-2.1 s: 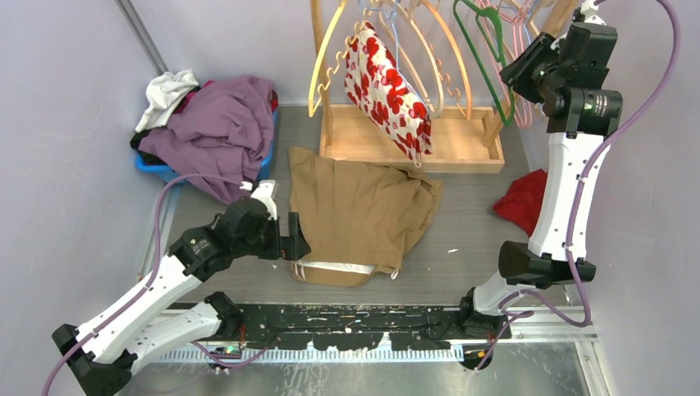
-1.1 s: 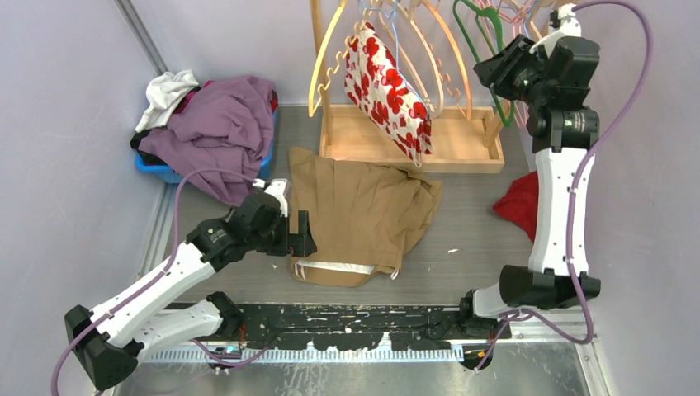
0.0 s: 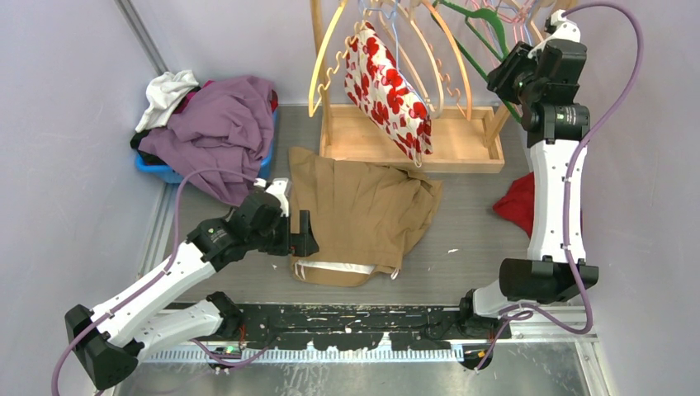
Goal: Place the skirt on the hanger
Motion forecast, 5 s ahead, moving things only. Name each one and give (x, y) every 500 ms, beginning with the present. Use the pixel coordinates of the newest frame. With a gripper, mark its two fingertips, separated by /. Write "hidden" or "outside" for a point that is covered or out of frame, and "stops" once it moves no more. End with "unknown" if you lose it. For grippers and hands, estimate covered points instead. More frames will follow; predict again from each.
green hanger: (481, 50) (486, 46) (485, 50) (483, 47) (486, 51) (486, 53) (487, 53) (474, 54) (447, 55) stops
robot's right gripper: (491, 75)/(504, 80) (511, 67)/(527, 73) (503, 71)/(518, 77) (512, 72)/(528, 78) (524, 70)/(541, 77) (523, 74)/(540, 81) (508, 77)/(515, 80) (471, 76)/(475, 77) (437, 83)/(443, 82) (459, 80)/(479, 81) (479, 66)/(496, 69)

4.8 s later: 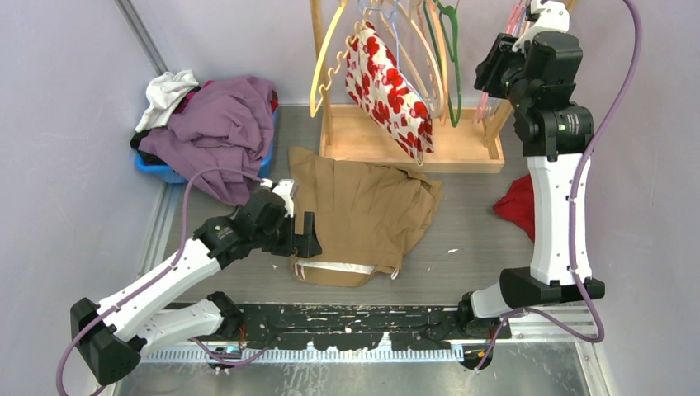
pink wire hanger: (499, 57) (501, 61) (505, 60) (504, 60) (504, 60) (514, 61) (510, 65) (499, 107) (465, 176) (428, 228) (409, 248)
green hanger: (445, 56) (453, 57) (457, 55) (456, 55) (459, 55) (458, 56) (456, 56) stops
robot's left gripper: (291, 247)/(321, 250) (292, 247)/(321, 250) (293, 247)/(323, 249) (294, 246)/(323, 249) (294, 246)/(324, 248) (295, 245)/(324, 248) (295, 244)/(324, 247) (289, 246)/(319, 249) (280, 245)/(311, 247) (273, 256)/(304, 253) (271, 260)/(302, 255)
robot's right gripper: (478, 67)/(496, 70) (491, 66)/(508, 70) (499, 67)/(514, 72) (504, 70)/(518, 75) (503, 70)/(515, 75) (503, 69)/(505, 70) (510, 60)/(513, 60) (497, 113)/(499, 113) (468, 187)/(470, 188) (433, 253)/(434, 253) (422, 281)/(423, 282)

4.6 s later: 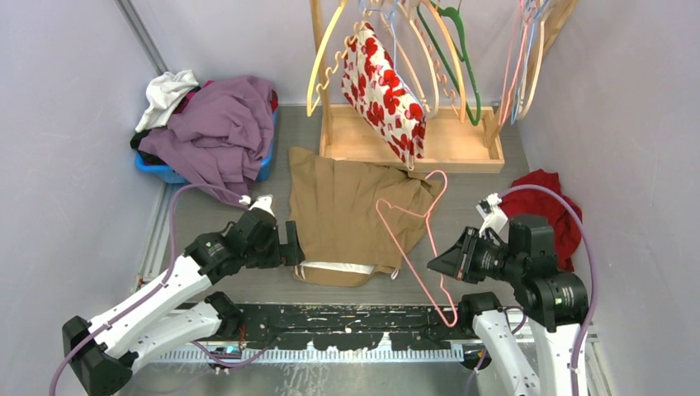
pink wire hanger: (418, 243) (406, 250) (394, 257) (383, 263) (376, 268) (364, 270) (350, 274) (356, 281) (377, 290) (388, 293) (388, 293)
robot's left gripper: (272, 259)/(303, 256) (271, 258)/(301, 254) (269, 257)/(300, 252) (268, 260)/(298, 255) (276, 255)/(305, 251) (320, 224)/(338, 240) (344, 236)/(351, 260) (345, 250)/(345, 256) (348, 253)/(348, 258) (340, 245)/(345, 251) (335, 263)/(343, 265)
robot's right gripper: (429, 263)/(430, 263) (421, 278)/(422, 279) (410, 270)/(411, 270) (390, 278)/(391, 278) (390, 294)/(392, 294) (378, 288)/(379, 287) (373, 294)/(374, 294) (372, 289)/(372, 289) (368, 276)/(373, 270) (382, 273)/(391, 269) (402, 285)/(413, 288)

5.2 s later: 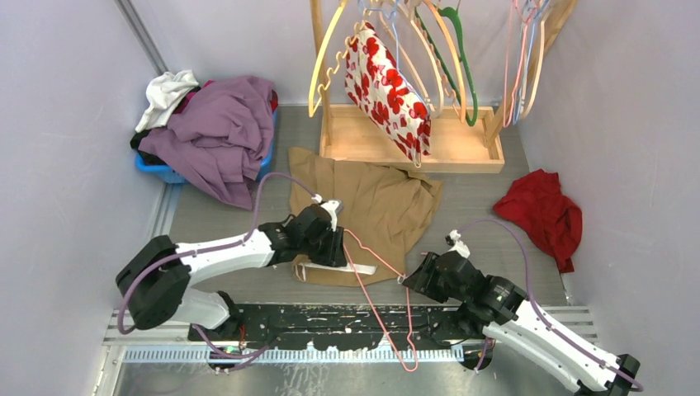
pink wire hanger: (388, 293) (380, 283) (374, 275) (375, 280) (375, 280) (378, 274) (390, 274) (391, 266) (387, 285) (389, 302) (385, 311)
robot's left gripper: (339, 261)/(346, 263) (343, 263)/(350, 264) (352, 261)/(359, 262) (340, 262)/(357, 265) (334, 267)/(347, 270) (365, 268)/(375, 271) (359, 274)/(369, 276) (334, 271)/(348, 276) (300, 261)/(316, 266) (287, 278)/(302, 279) (294, 281)/(300, 282)
robot's right gripper: (404, 284)/(416, 289) (401, 280)/(412, 287) (388, 273)/(394, 277) (398, 276)/(405, 283) (397, 285)/(407, 293) (380, 282)/(386, 287) (399, 285)/(401, 286) (404, 271)/(406, 271) (400, 284)/(401, 283) (403, 303)/(405, 302) (400, 315)/(401, 314)

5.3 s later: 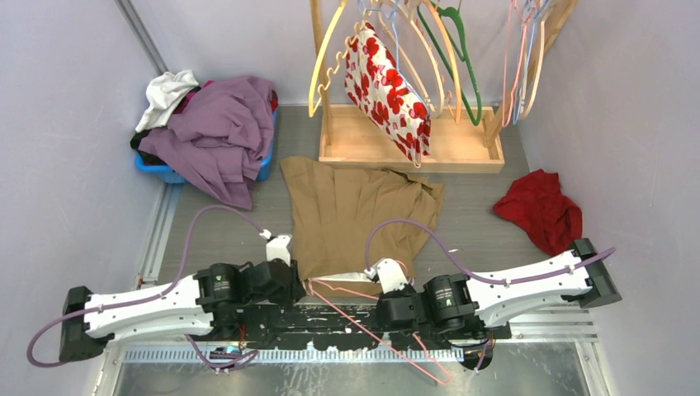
pink wire hanger: (382, 315) (382, 316) (382, 318) (373, 322) (369, 324) (365, 326) (362, 328) (354, 328) (348, 317) (338, 301) (337, 291)
robot's left gripper: (299, 291)/(305, 291) (302, 287)/(309, 288) (302, 282)/(308, 282) (296, 280)/(302, 280) (293, 283)/(299, 282) (292, 283)/(297, 282) (288, 285)/(293, 284) (285, 284)/(289, 284) (282, 283)/(286, 283) (279, 280)/(289, 279) (262, 282)/(293, 281)
robot's right gripper: (397, 319)/(399, 318) (399, 319)/(400, 318) (401, 322)/(402, 321) (389, 323)/(390, 322) (385, 327)/(387, 326) (379, 327)/(381, 327) (376, 328)/(377, 328) (368, 326)/(369, 325) (361, 314)/(362, 313) (348, 301)/(350, 300) (345, 292)/(346, 291)

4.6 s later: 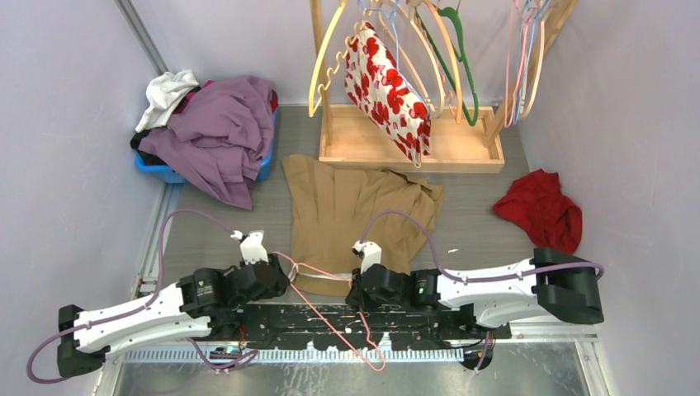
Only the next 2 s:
pink wire hanger: (337, 299) (337, 290) (337, 280) (345, 279) (345, 278)
robot's left gripper: (277, 281)/(289, 280) (262, 282)/(292, 281) (261, 280)/(291, 279) (262, 274)/(291, 274) (282, 263)/(313, 267)
robot's right gripper: (347, 299)/(349, 298) (343, 290)/(345, 289) (340, 271)/(341, 270) (348, 262)/(349, 261) (348, 273)/(349, 271)

